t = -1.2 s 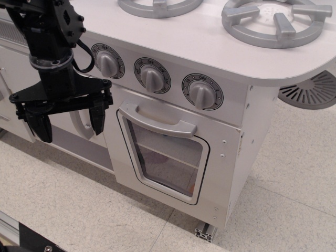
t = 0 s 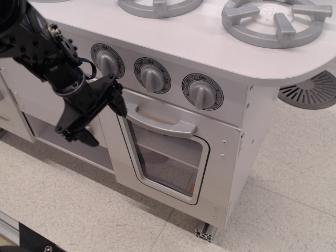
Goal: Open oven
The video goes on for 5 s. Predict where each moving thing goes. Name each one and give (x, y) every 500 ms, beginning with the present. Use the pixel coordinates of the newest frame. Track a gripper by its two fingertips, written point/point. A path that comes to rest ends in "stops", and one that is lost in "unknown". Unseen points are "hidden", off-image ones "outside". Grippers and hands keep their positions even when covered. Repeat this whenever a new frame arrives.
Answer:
white oven door with window and handle: (169, 154) (169, 154) (169, 154) (166, 158) (160, 171) (156, 179) (156, 179) (156, 179) (158, 190) (164, 215) (177, 227)
black two-finger gripper: (97, 145)/(124, 116) (116, 146)/(140, 116) (129, 148)/(152, 117) (120, 153)/(147, 125) (85, 167)/(120, 142) (57, 153)/(96, 129) (60, 126)/(99, 107) (74, 125)/(113, 113) (89, 155)/(130, 141) (117, 186)/(156, 165) (132, 204)/(169, 179)

